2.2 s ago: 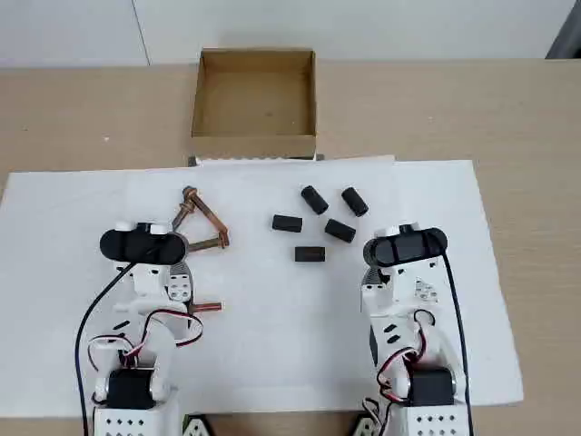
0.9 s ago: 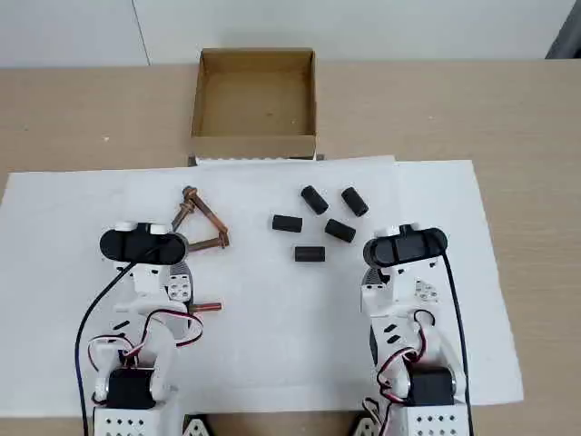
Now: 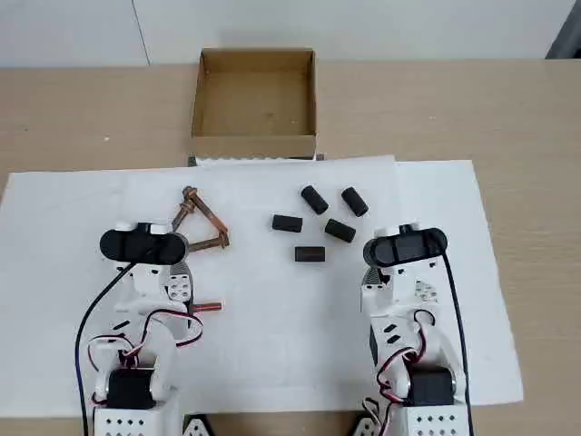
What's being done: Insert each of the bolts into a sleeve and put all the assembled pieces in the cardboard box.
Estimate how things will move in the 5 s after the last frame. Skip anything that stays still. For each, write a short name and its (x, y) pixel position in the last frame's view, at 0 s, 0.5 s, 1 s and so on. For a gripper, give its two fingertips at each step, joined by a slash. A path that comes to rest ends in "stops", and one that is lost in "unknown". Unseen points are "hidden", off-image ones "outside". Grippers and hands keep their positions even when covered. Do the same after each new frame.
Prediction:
left gripper: (169, 253)/(177, 254) (167, 253)/(175, 255) (156, 254)/(165, 256) (142, 225)/(152, 227) (153, 214)/(164, 217) (167, 209)/(178, 214) (169, 212)/(180, 216) (169, 212)/(180, 216) (169, 212)/(180, 216) (164, 209)/(181, 219) (162, 203)/(182, 216)
right gripper: (375, 261)/(384, 258) (377, 260)/(387, 257) (390, 254)/(401, 253) (397, 223)/(413, 222) (378, 203)/(401, 197) (352, 190)/(383, 181) (334, 201)/(369, 190) (339, 205)/(368, 194) (343, 206)/(367, 195) (350, 200)/(368, 191) (360, 193)/(378, 185)

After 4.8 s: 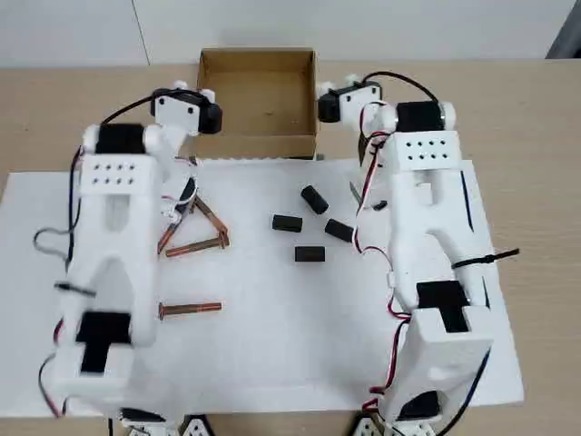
copper bolt: (175, 227) (175, 227) (175, 227) (175, 227) (175, 227) hidden (190, 183) (191, 181) (193, 176) (198, 184) (204, 201)
left gripper: (161, 201)/(181, 214) (163, 206)/(183, 218) (160, 208)/(180, 223) (164, 213)/(184, 226) (169, 215)/(187, 225) (173, 204)/(186, 212) (181, 187)/(192, 193) (187, 177)/(198, 182) (188, 176)/(201, 178) (192, 185)/(207, 185) (198, 202)/(217, 199)
right gripper: (357, 193)/(375, 185) (365, 192)/(383, 184) (370, 191)/(389, 183) (370, 191)/(389, 183) (371, 190)/(389, 183) (372, 187)/(391, 180) (380, 186)/(399, 179) (377, 199)/(396, 192) (365, 220)/(384, 213) (334, 236)/(354, 227) (292, 248)/(312, 236)

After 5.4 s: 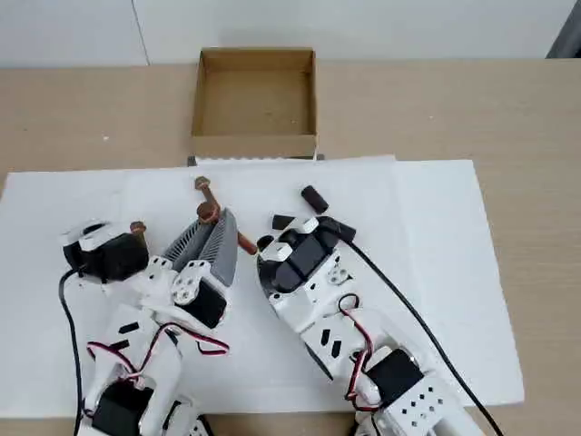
copper bolt: (209, 214) (210, 212) (211, 215) (225, 223) (236, 236) (239, 247) hidden hidden (285, 245) (323, 231) (335, 227)
black sleeve: (271, 250) (271, 260) (269, 262) (269, 264) (268, 268) (267, 271) (268, 270) (269, 268) (290, 251) (325, 237) (336, 234)
left gripper: (202, 215)/(225, 210) (202, 213)/(226, 205) (204, 216)/(227, 209) (217, 223)/(241, 218) (229, 237)/(252, 232) (232, 248)/(255, 243) (225, 246)/(259, 245) (213, 236)/(261, 243) (175, 237)/(187, 236) (177, 258)/(186, 261) (177, 258)/(186, 261)
right gripper: (259, 257)/(279, 243) (259, 266)/(280, 249) (255, 267)/(277, 250) (256, 271)/(276, 250) (256, 276)/(273, 254) (256, 278)/(271, 256) (257, 278)/(271, 255) (256, 277)/(272, 253) (278, 254)/(298, 237) (312, 240)/(334, 228) (322, 237)/(345, 228)

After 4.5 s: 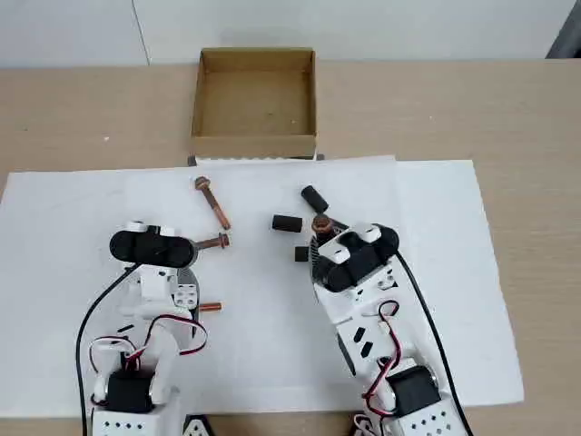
copper bolt: (323, 231) (335, 227) (344, 219) (338, 180) hidden hidden hidden hidden hidden hidden hidden
black sleeve: (325, 237) (336, 234) (344, 227) (339, 188) (318, 133) (296, 87) hidden hidden hidden hidden hidden
right gripper: (312, 240)/(334, 228) (322, 237)/(345, 228) (331, 230)/(355, 223) (325, 191)/(349, 183) (305, 138)/(328, 130) (285, 95)/(306, 87) (277, 82)/(298, 74) (276, 88)/(296, 80) (275, 93)/(294, 86) (274, 86)/(301, 76) (281, 83)/(310, 74)

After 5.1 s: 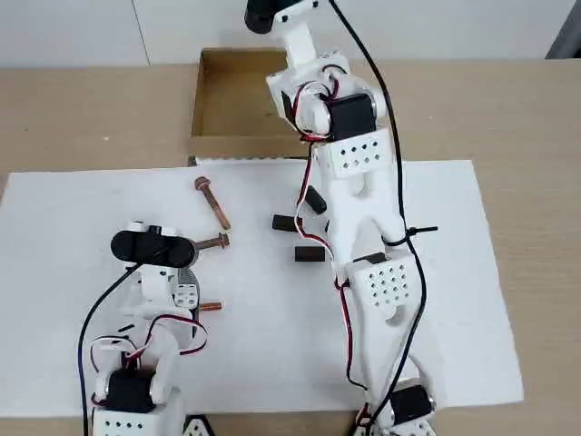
right gripper: (282, 83)/(311, 74) (281, 91)/(311, 81) (281, 98)/(311, 88) (291, 146)/(323, 134) (316, 205)/(344, 188) (329, 230)/(352, 209) (331, 239)/(352, 217) (332, 244)/(350, 220) (334, 244)/(347, 223) (335, 240)/(346, 223) (344, 229)/(357, 214)

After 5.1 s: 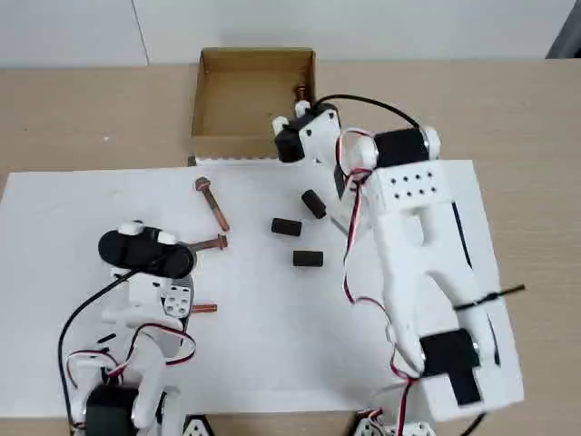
copper bolt: (197, 246) (197, 246) (197, 246) (197, 246) (197, 246) (197, 246) hidden hidden hidden (229, 222) (224, 235)
black sleeve: hidden hidden hidden hidden hidden hidden hidden (391, 256) (395, 250) (401, 240) (399, 237)
left gripper: (175, 258)/(185, 261) (178, 251)/(187, 262) (181, 245)/(189, 264) (183, 238)/(192, 265) (192, 236)/(200, 262) (201, 235)/(209, 260) (205, 237)/(210, 254) (205, 227)/(210, 241) (209, 221)/(219, 232) (217, 222)/(234, 227) (215, 236)/(234, 236)
right gripper: (346, 226)/(360, 212) (358, 243)/(373, 229) (371, 259)/(386, 247) (383, 276)/(399, 265) (383, 276)/(399, 265) (383, 276)/(399, 265) (383, 276)/(399, 265) (386, 272)/(403, 260) (390, 262)/(409, 252) (393, 249)/(413, 245) (389, 246)/(411, 243)

